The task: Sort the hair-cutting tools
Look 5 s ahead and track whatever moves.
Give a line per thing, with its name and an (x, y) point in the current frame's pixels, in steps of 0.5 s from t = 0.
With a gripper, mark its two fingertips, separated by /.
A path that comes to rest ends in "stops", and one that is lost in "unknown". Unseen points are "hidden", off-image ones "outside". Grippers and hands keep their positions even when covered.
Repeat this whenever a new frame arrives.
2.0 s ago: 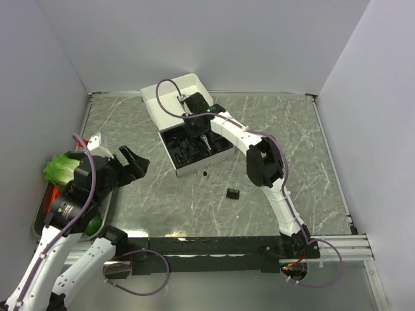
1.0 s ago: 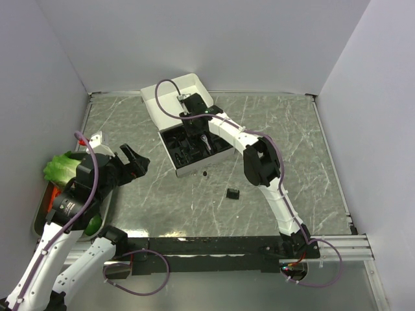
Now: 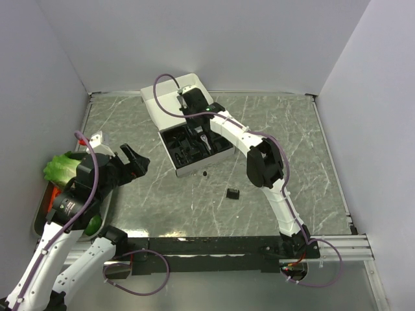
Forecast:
robot's right gripper: (191, 124)/(191, 124) (190, 124)/(190, 124) (190, 132)/(190, 132) (189, 134)/(189, 134) (188, 132)/(189, 132) (188, 128)/(189, 127) (190, 130)/(191, 129) (190, 130)/(191, 129) (190, 132)/(191, 131) (193, 132)/(196, 131) (218, 143)/(227, 139)

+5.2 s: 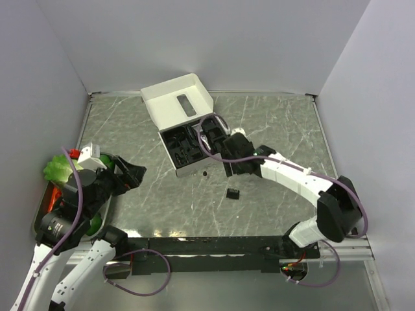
black comb attachment: (233, 194) (233, 194) (233, 194) (233, 194) (233, 194) (233, 194) (233, 194) (233, 194) (232, 194) (227, 193) (222, 191)
robot's left gripper: (125, 174)/(144, 167) (128, 174)/(147, 169) (130, 177)/(149, 172) stops
robot's right gripper: (229, 170)/(247, 165) (229, 179)/(250, 178) (231, 144)/(252, 146) (233, 131)/(250, 135) (231, 147)/(247, 149) (220, 155)/(237, 154) (230, 161)/(248, 157) (243, 189)/(257, 185) (243, 197)/(257, 196) (237, 196)/(250, 195) (225, 198)/(238, 196)

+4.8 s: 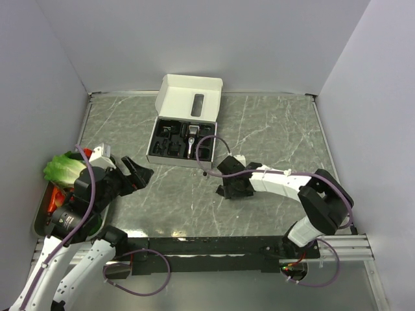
black comb attachment: (222, 191) hidden hidden hidden (209, 194) (209, 193) (209, 192) (208, 191) hidden hidden hidden
robot's right gripper: (229, 197)/(242, 195) (214, 197)/(226, 193) (213, 194)/(226, 186) (214, 199)/(225, 184) (211, 198)/(217, 181) (212, 197)/(217, 181) (212, 197)/(217, 182) (210, 195)/(216, 181) (211, 191)/(216, 181) (216, 179)/(221, 169) (213, 133)/(219, 122)

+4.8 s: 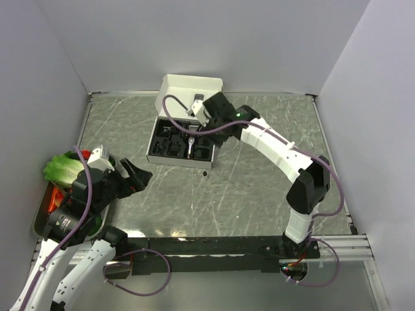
robot's right gripper: (215, 142)/(222, 132) (209, 133)/(213, 122) (207, 128)/(210, 117) (206, 132)/(208, 122) (206, 133)/(208, 122) (206, 132)/(208, 122) (205, 132)/(207, 122) (205, 134)/(207, 122) (203, 133)/(206, 120) (199, 109)/(199, 109) (201, 116)/(201, 116)

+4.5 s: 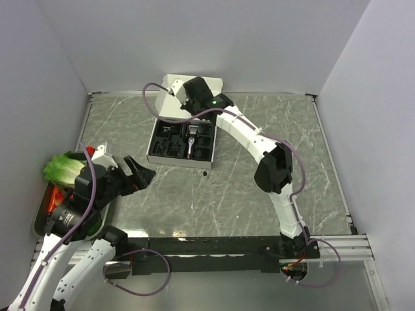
robot's right gripper: (199, 109)/(199, 109) (201, 116)/(201, 116) (203, 122)/(203, 122) (200, 120)/(200, 120) (203, 122)/(203, 122) (205, 125)/(205, 125) (209, 125)/(209, 125) (207, 123)/(207, 123) (207, 126)/(207, 126) stops

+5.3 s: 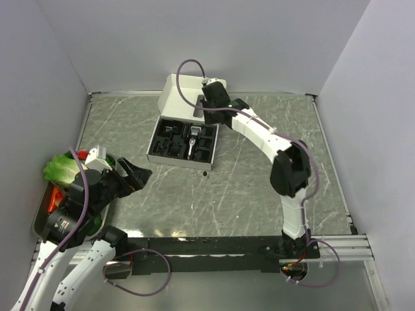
robot's left gripper: (132, 178)/(150, 171) (139, 167)/(157, 158) (168, 174)/(180, 169) (195, 181)/(208, 179) (195, 182)/(208, 181) (198, 181)/(211, 180) (202, 179)/(214, 178) (201, 177)/(212, 176) (204, 176)/(205, 176) (200, 184)/(201, 184) (202, 180)/(203, 180)
robot's right gripper: (208, 119)/(208, 119) (214, 145)/(223, 142) (225, 171)/(237, 169) (229, 182)/(241, 180) (230, 186)/(242, 183) (235, 185)/(248, 183) (237, 187)/(250, 185) (238, 190)/(248, 188) (239, 191)/(246, 190) stops

